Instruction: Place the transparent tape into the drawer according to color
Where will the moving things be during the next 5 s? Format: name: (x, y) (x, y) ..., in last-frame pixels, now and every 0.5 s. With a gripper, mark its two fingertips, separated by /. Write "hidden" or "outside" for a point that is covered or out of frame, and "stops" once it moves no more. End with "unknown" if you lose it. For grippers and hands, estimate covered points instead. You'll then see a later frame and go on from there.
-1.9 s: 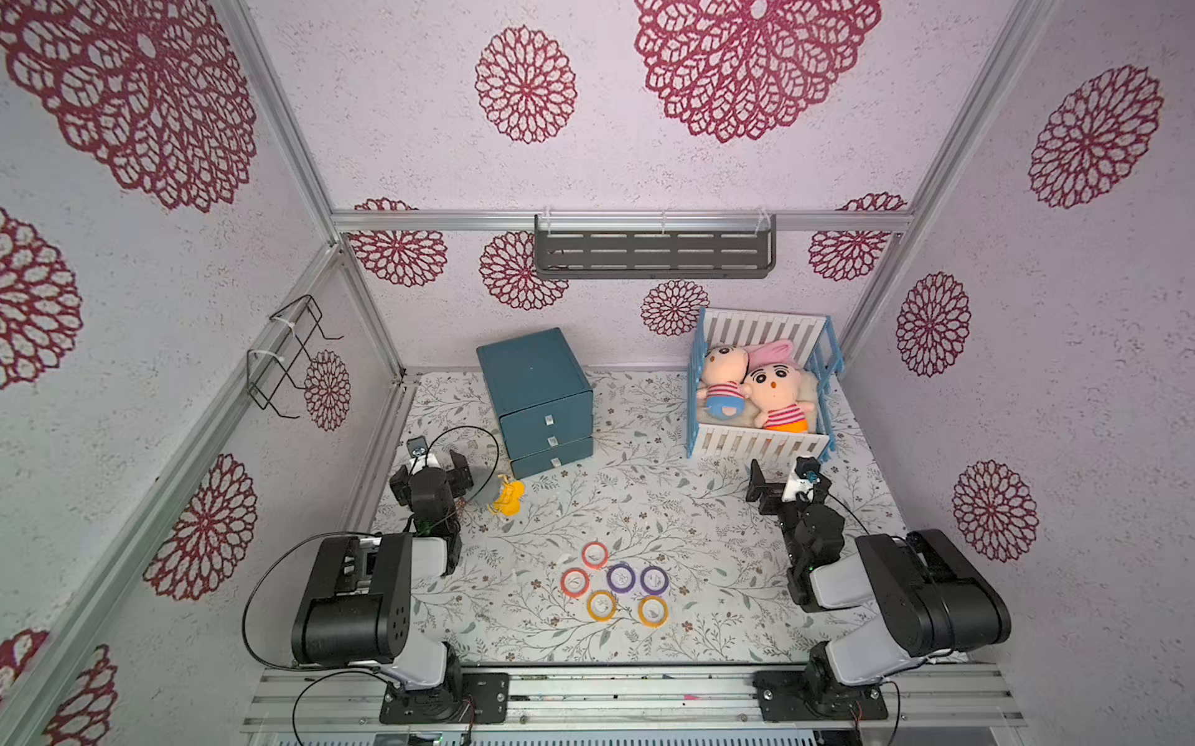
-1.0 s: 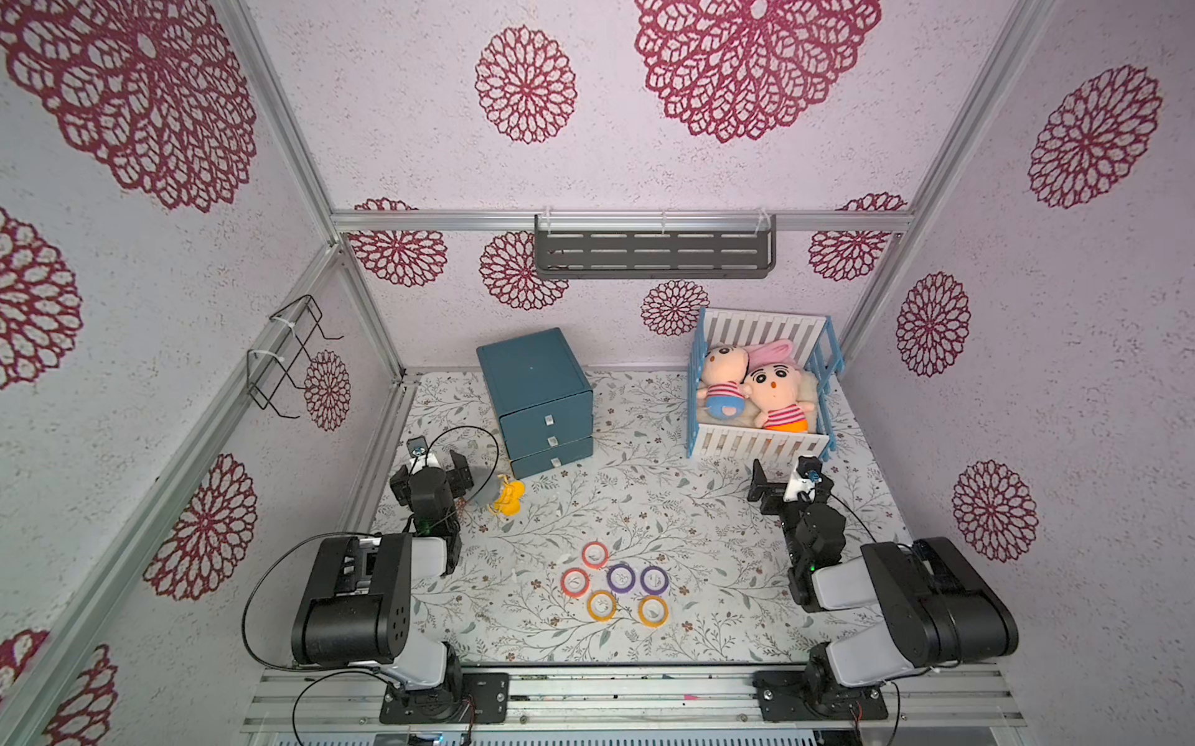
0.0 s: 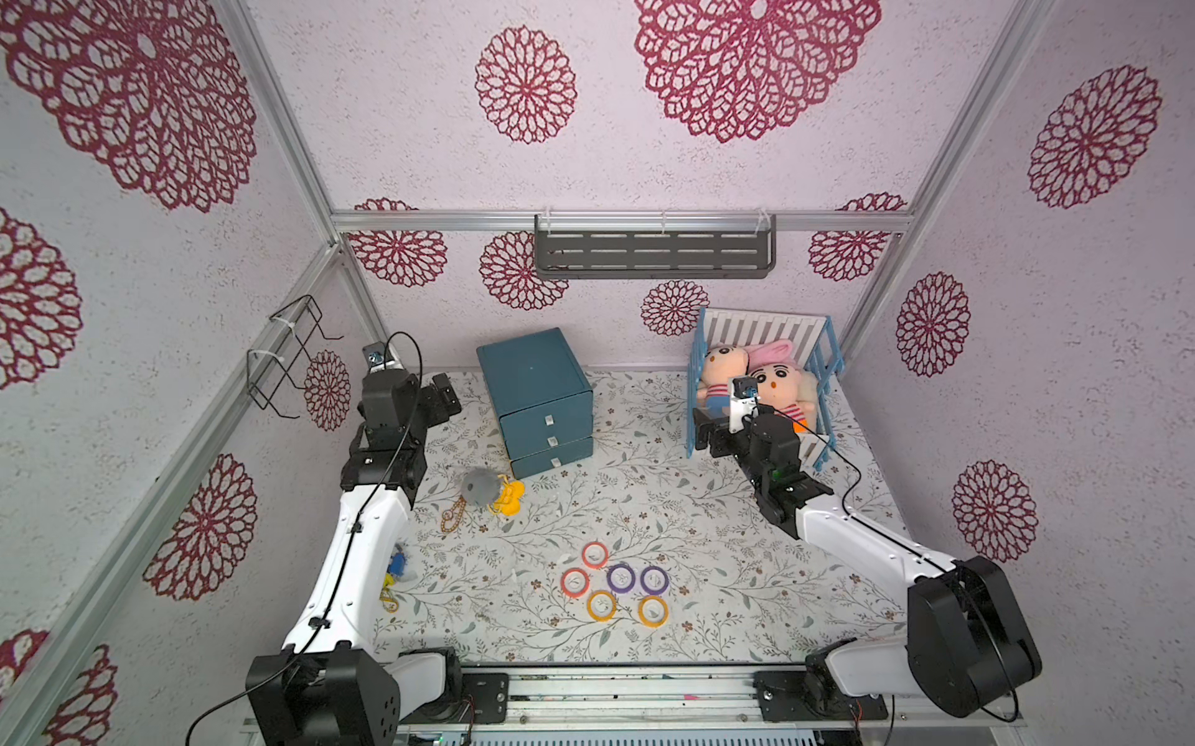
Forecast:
teal drawer cabinet: (536, 401) (536, 401) (536, 401) (544, 401) (575, 399) (605, 405) stops
teal drawer with pull tab: (540, 395) (540, 395) (540, 395) (546, 395) (579, 394) (609, 399) stops
robot's left gripper: (389, 398)/(441, 379) (433, 380)/(478, 364) (463, 384)/(499, 369) (494, 384)/(518, 375) (528, 383)/(547, 379) (555, 392)/(581, 389) (521, 393)/(563, 387) (510, 413)/(550, 404) (513, 412)/(552, 402) (550, 413)/(577, 407) (563, 416)/(583, 411)
robot's right gripper: (695, 410)/(743, 402) (677, 400)/(721, 390) (677, 407)/(721, 397) (679, 406)/(724, 397) (680, 408)/(725, 399) (663, 394)/(704, 386) (640, 385)/(672, 381) (634, 402)/(662, 398) (631, 411)/(663, 406) (621, 449)/(653, 444) (612, 443)/(634, 444)

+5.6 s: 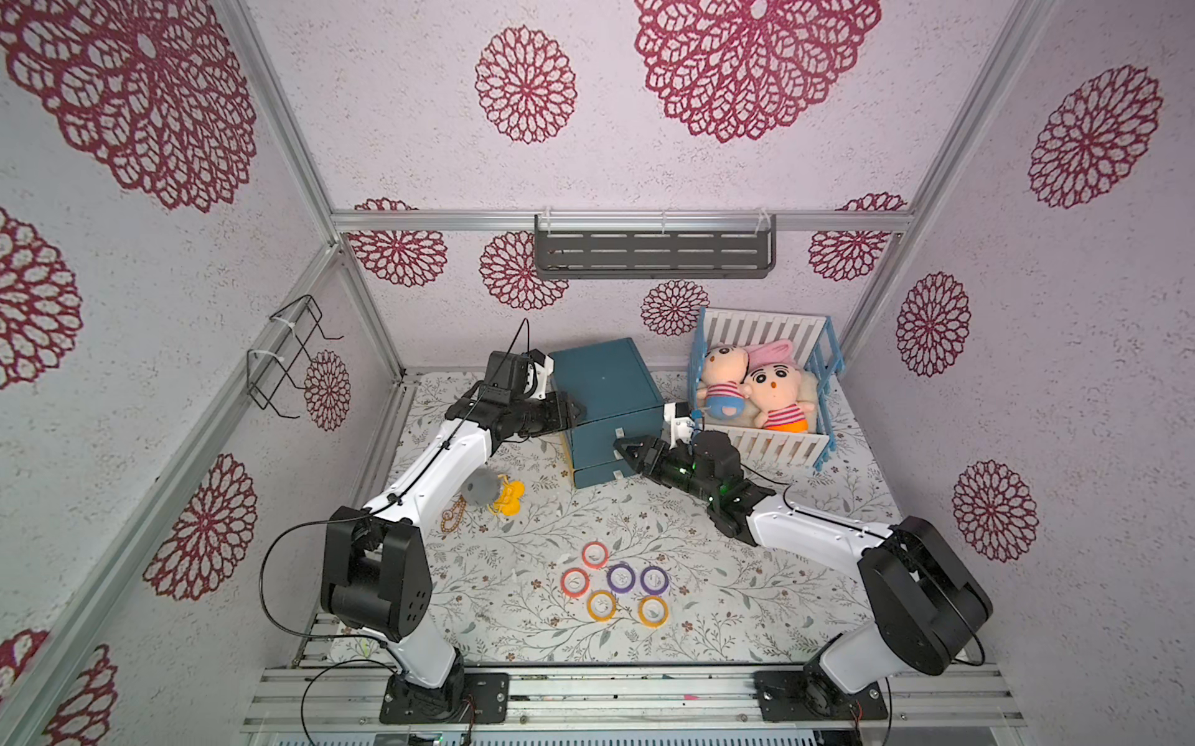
teal drawer with pull tab: (611, 405) (611, 405) (611, 405) (611, 405) (611, 405) (616, 418) (622, 433) (627, 444) stops
robot's left gripper: (564, 418)/(586, 412) (564, 418)/(586, 412) (564, 418)/(586, 412) (564, 417)/(586, 412) (564, 418)/(586, 413) (565, 418)/(586, 413) (565, 418)/(586, 413) (563, 418)/(585, 413) (556, 418)/(587, 412) (536, 425)/(577, 418) (522, 467)/(562, 458)
robot's right gripper: (615, 442)/(627, 450) (620, 435)/(627, 443) (620, 435)/(626, 443) (617, 427)/(622, 435) (620, 429)/(621, 430) (627, 439)/(628, 441) (633, 456)/(633, 458) (638, 471)/(639, 473) (635, 464)/(651, 482) (639, 480)/(669, 486) (651, 532)/(692, 529)

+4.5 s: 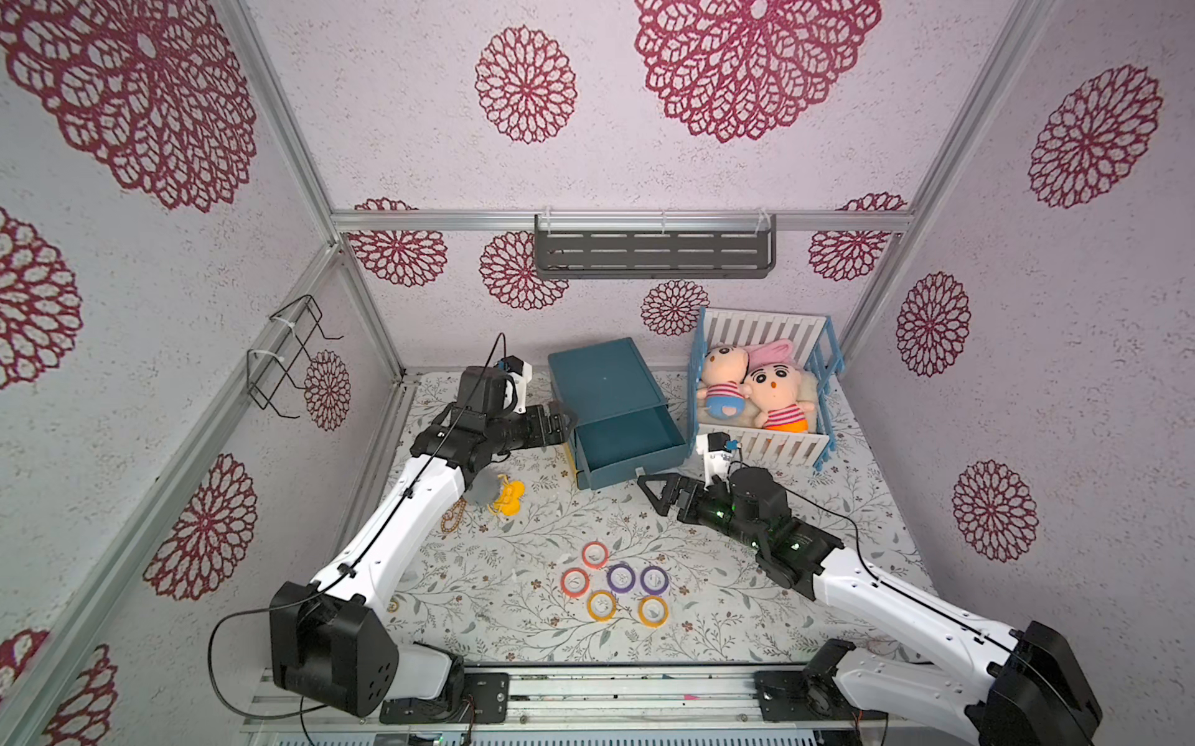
purple tape ring: (654, 580) (654, 580) (654, 580) (654, 580) (655, 580) (665, 582) (670, 583) (671, 584) (672, 578) (676, 568) (673, 536)
robot's left gripper: (536, 425)/(577, 418) (522, 467)/(562, 458) (520, 476)/(560, 466) stops
robot's right gripper: (639, 480)/(669, 486) (651, 532)/(692, 529) (654, 572)/(693, 564) (656, 580)/(692, 572) (658, 581)/(691, 573) (669, 582)/(698, 574) (675, 584)/(693, 578) (676, 584)/(684, 581) (677, 583)/(685, 580) (687, 576)/(695, 573) (679, 536)/(688, 533)

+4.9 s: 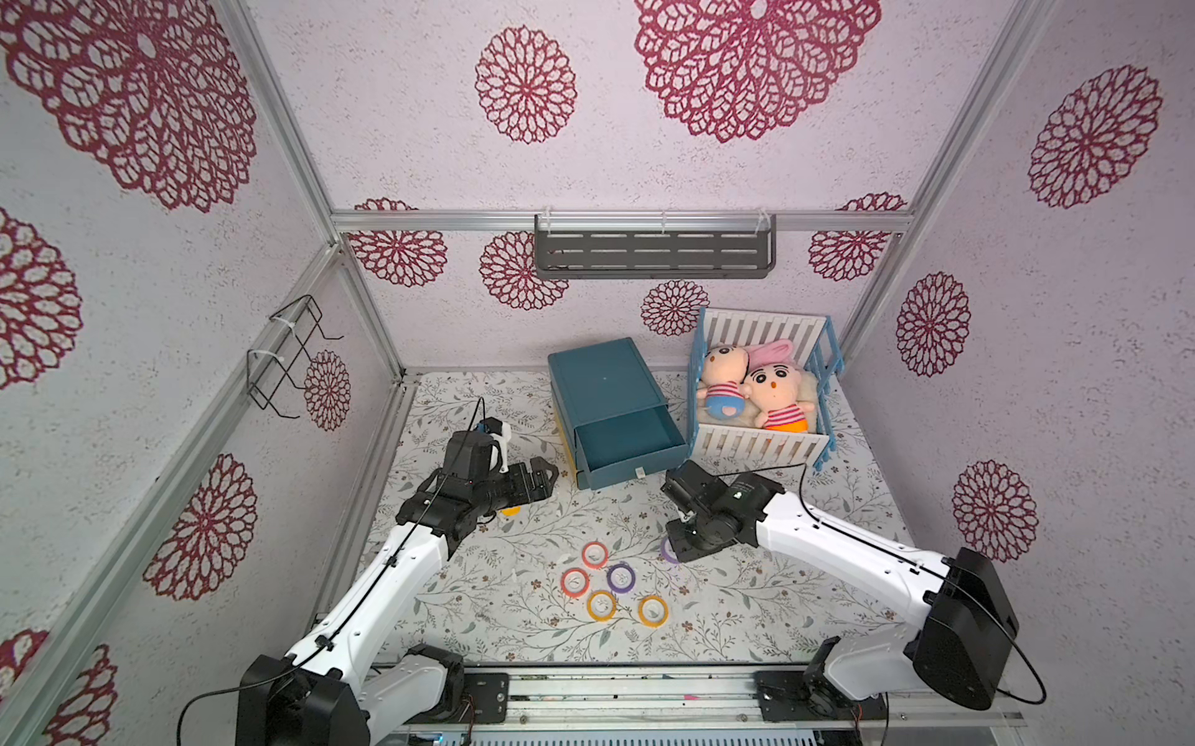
purple tape ring: (674, 548) (666, 486) (663, 444) (661, 432) (655, 445) stops
robot's left gripper: (517, 482)/(557, 472) (518, 482)/(557, 472) (517, 482)/(557, 471) (518, 481)/(557, 471) (518, 481)/(557, 471) (518, 481)/(557, 471) (518, 482)/(558, 472) (522, 485)/(561, 474) (522, 489)/(560, 477) (521, 496)/(559, 484) (522, 509)/(559, 495)
robot's right gripper: (681, 547)/(689, 544) (675, 484)/(684, 482) (672, 437)/(681, 435) (670, 428)/(679, 426) (658, 430)/(684, 425) (651, 436)/(699, 425) (671, 498)/(716, 491) (661, 550)/(701, 545) (639, 572)/(682, 561) (628, 583)/(673, 571) (623, 581)/(669, 571)

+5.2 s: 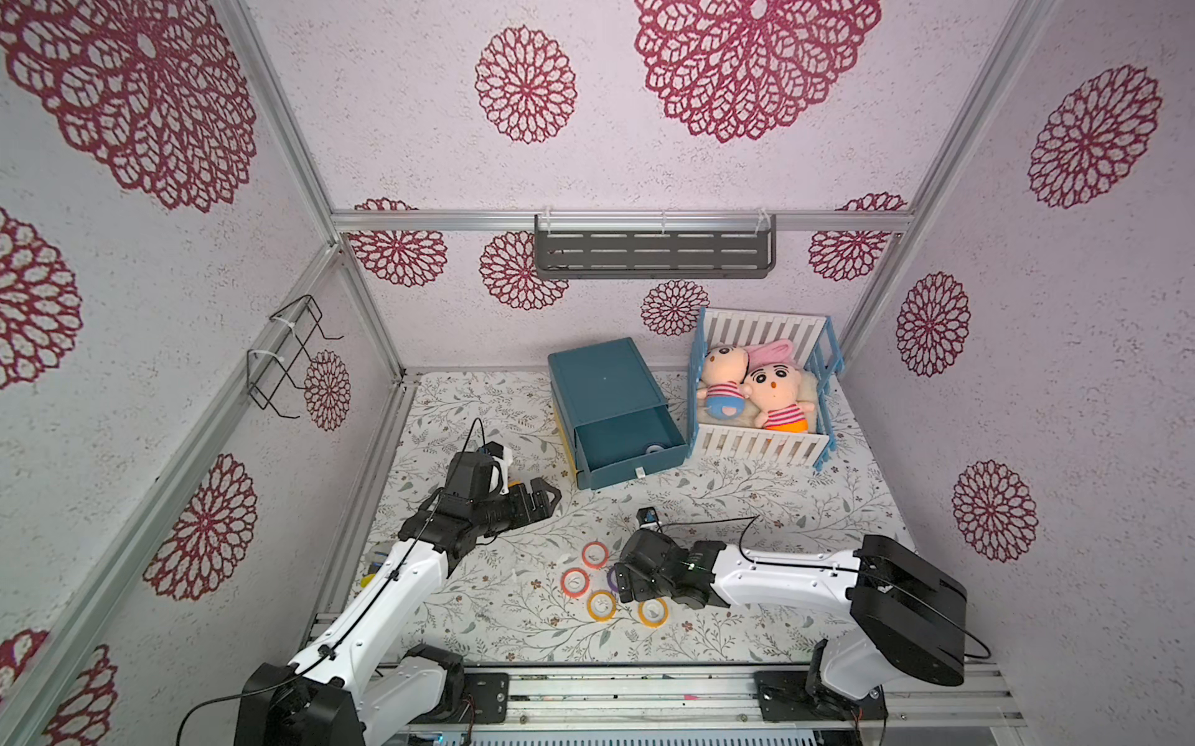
purple tape ring: (620, 578) (626, 580) (642, 586) (672, 582) (683, 580) (685, 580) (689, 582) (687, 580) (687, 573) (684, 531) (675, 475)
robot's right gripper: (620, 578)/(667, 569) (627, 580)/(674, 570) (646, 584)/(694, 578) (687, 581)/(735, 579) (687, 575)/(726, 572) (689, 582)/(721, 577) (690, 581)/(708, 577) (693, 580)/(701, 577) (694, 576)/(702, 573) (691, 532)/(700, 531) (685, 472)/(694, 471)

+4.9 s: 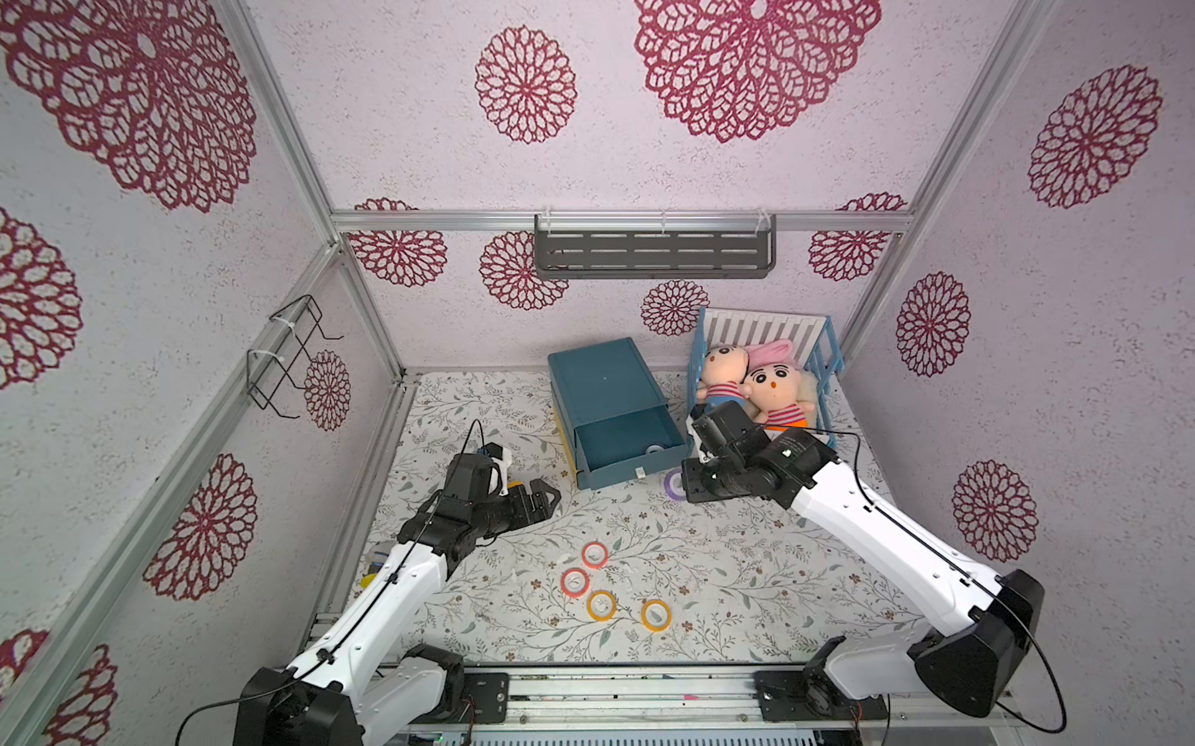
purple tape ring: (678, 485) (665, 436) (644, 433) (635, 444) (635, 444) (635, 444) (635, 444) (635, 444) (634, 443) (633, 438) (631, 433)
robot's left gripper: (522, 509)/(559, 495) (522, 509)/(559, 495) (521, 507)/(559, 494) (520, 501)/(558, 487) (524, 446)/(562, 431) (532, 417)/(572, 402) (549, 414)/(578, 403) (561, 413)/(579, 406) stops
robot's right gripper: (686, 485)/(695, 484) (674, 437)/(683, 436) (653, 432)/(662, 431) (632, 429)/(670, 423) (633, 438)/(674, 429) (627, 481)/(666, 470) (634, 494)/(672, 485) (628, 498)/(666, 487) (627, 485)/(655, 477) (620, 478)/(646, 471) (611, 462)/(638, 454)

